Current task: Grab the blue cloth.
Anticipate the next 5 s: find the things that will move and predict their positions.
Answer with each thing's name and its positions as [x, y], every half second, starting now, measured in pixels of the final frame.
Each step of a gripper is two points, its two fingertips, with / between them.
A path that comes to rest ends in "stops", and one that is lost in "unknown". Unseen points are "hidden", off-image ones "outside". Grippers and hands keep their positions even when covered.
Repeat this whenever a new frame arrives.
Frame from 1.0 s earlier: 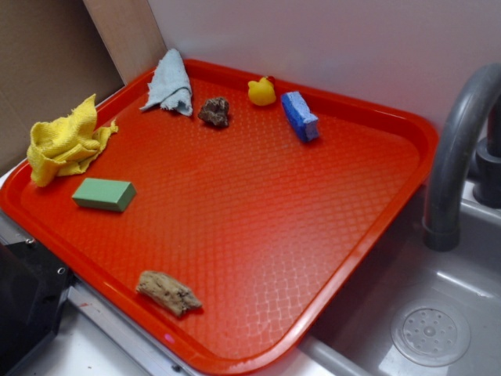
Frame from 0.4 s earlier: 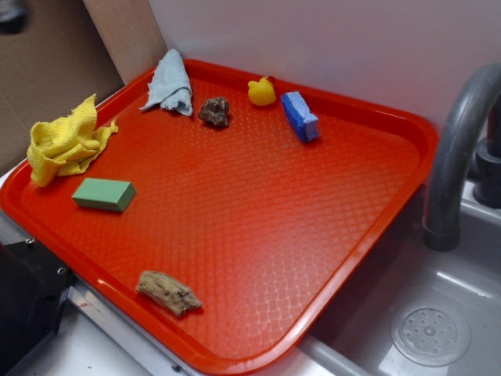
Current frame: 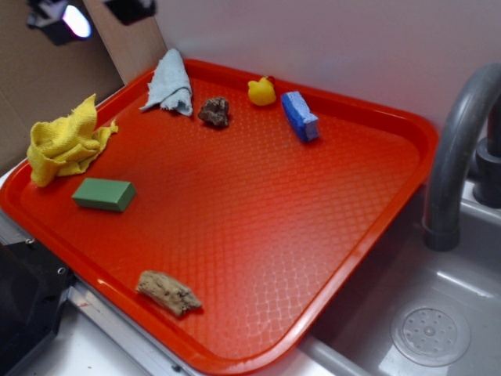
light blue cloth: [170, 85] [170, 85] [170, 85] [170, 85] [168, 87] [168, 87] [168, 88] [169, 96] stops
robot's right gripper: [79, 32]/[130, 15] [123, 58]/[174, 53] [121, 57]/[172, 52] [129, 73]/[175, 66] [132, 84]/[177, 78] [128, 83]/[172, 78] [152, 93]/[181, 89] [162, 90]/[181, 87] [157, 79]/[198, 70] [163, 85]/[206, 77] [167, 91]/[209, 87]

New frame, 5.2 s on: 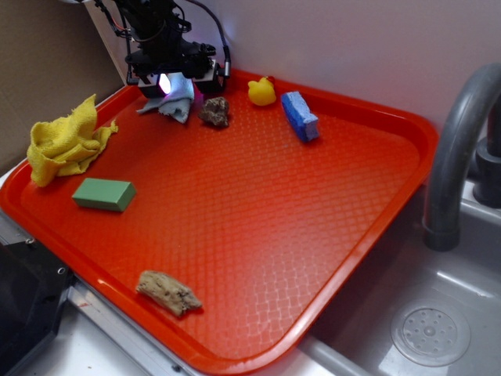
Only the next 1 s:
robot's right gripper: [166, 88]/[209, 84] [168, 85]/[199, 81] [174, 85]/[189, 83]

